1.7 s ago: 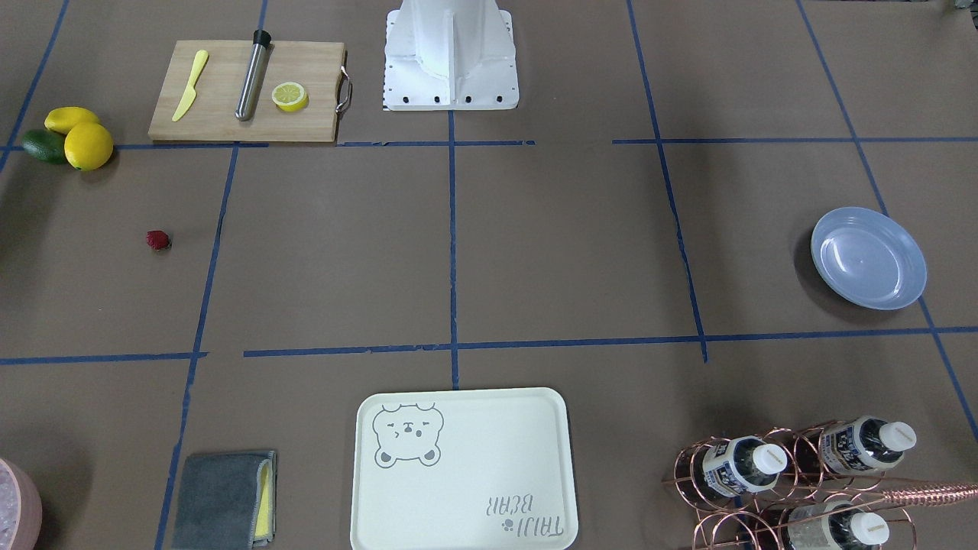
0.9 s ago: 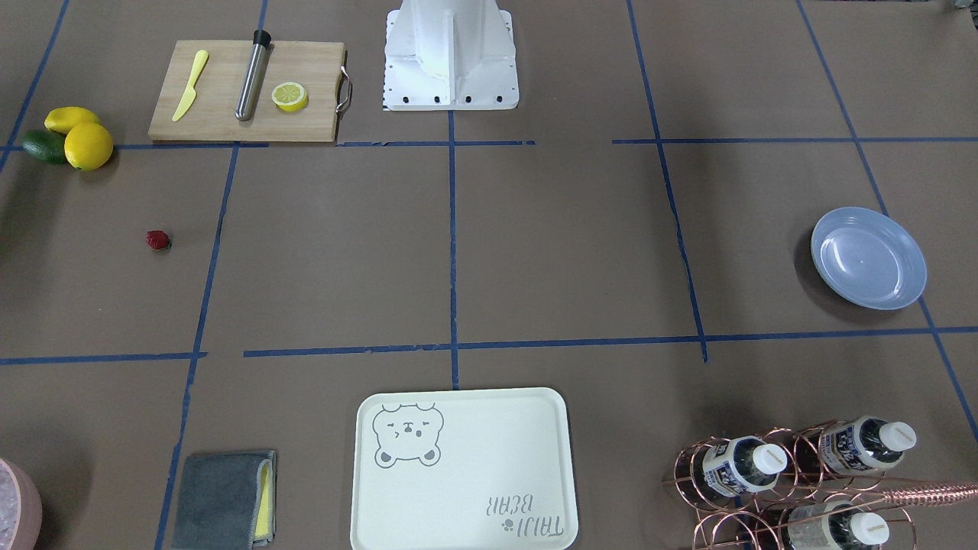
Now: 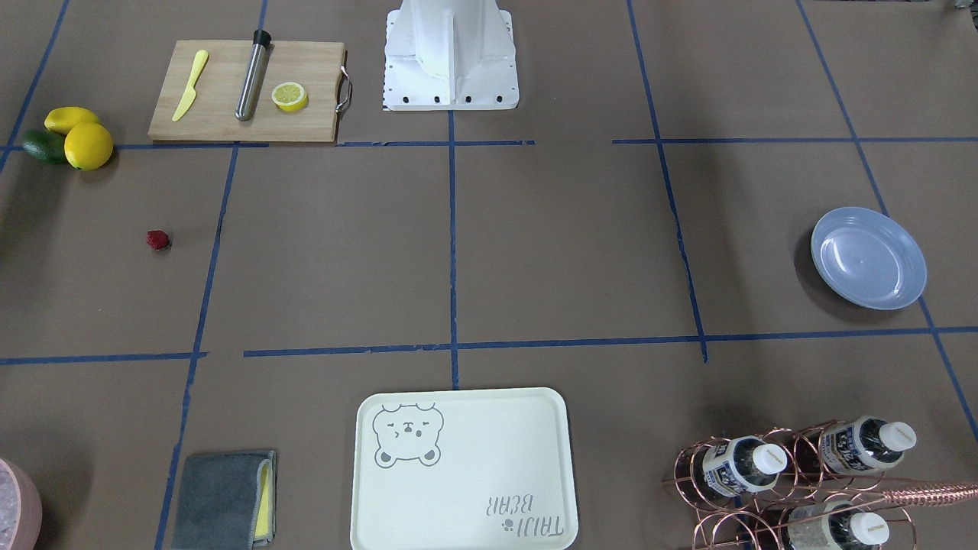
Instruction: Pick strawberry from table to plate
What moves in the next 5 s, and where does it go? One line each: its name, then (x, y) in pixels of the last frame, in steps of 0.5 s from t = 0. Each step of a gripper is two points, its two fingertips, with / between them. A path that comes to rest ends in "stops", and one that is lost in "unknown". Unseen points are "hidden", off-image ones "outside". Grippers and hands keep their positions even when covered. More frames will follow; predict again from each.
blue plate: (868, 258) (868, 258) (868, 258) (868, 258) (868, 258) (866, 258) (854, 254) (821, 256) (637, 243) (507, 234) (452, 232)
robot's left gripper: outside outside outside/(961, 238) outside/(949, 246) (956, 259)/(919, 247) (937, 259)/(902, 249) (911, 264)/(900, 261) (882, 263)/(879, 263) (706, 251)/(703, 250) (533, 233)/(530, 233) (509, 236)/(506, 235)

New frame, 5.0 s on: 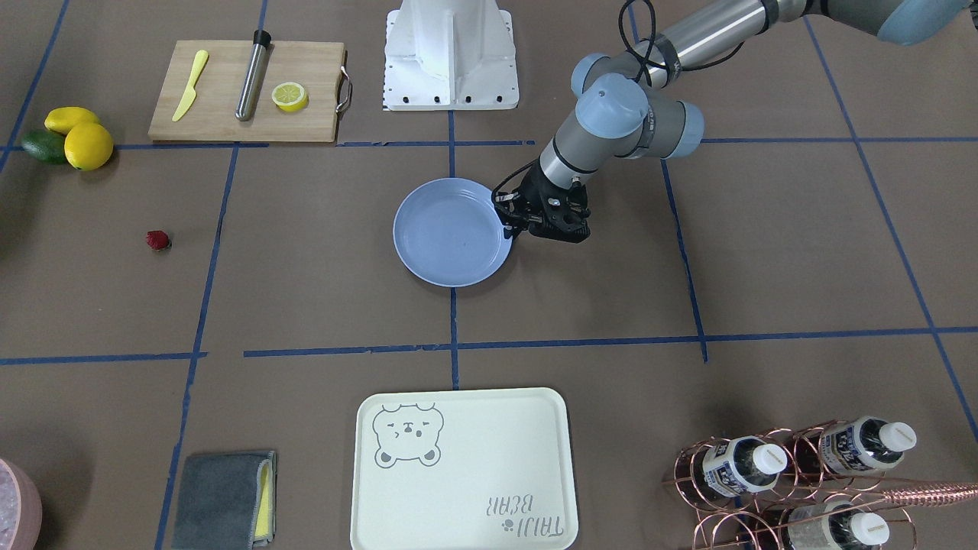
red strawberry: (157, 240) (157, 240) (157, 240) (157, 240) (157, 240) (157, 240) (157, 240) (157, 240) (157, 240) (214, 240) (287, 241)
robot's left gripper: (509, 236)/(507, 235) (518, 238)/(498, 234) (626, 262)/(573, 246) (966, 299)/(885, 277) outside outside stops
robot's right gripper: outside outside outside outside outside (81, 218)/(12, 231) (158, 228)/(98, 236) (178, 237)/(124, 245) (180, 240)/(128, 247) (170, 247)/(151, 250) (238, 258)/(221, 260)

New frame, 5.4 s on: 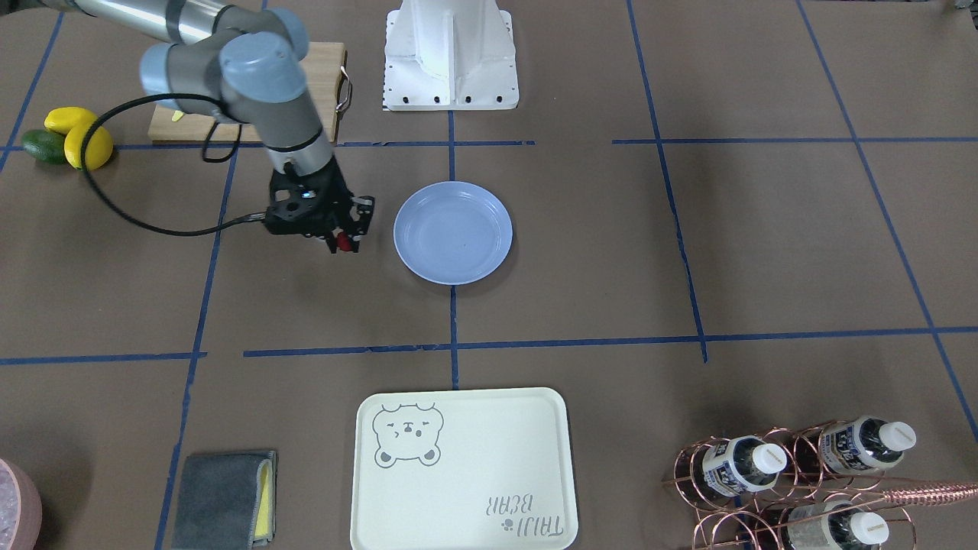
red strawberry: (344, 241) (434, 237) (449, 234) stops
robot's right gripper: (354, 253)/(336, 254) (451, 251)/(433, 250) (463, 245)/(446, 244) (460, 244)/(443, 242) (468, 242)/(439, 240) (458, 244)/(401, 243) (244, 302)/(174, 313) outside outside outside outside

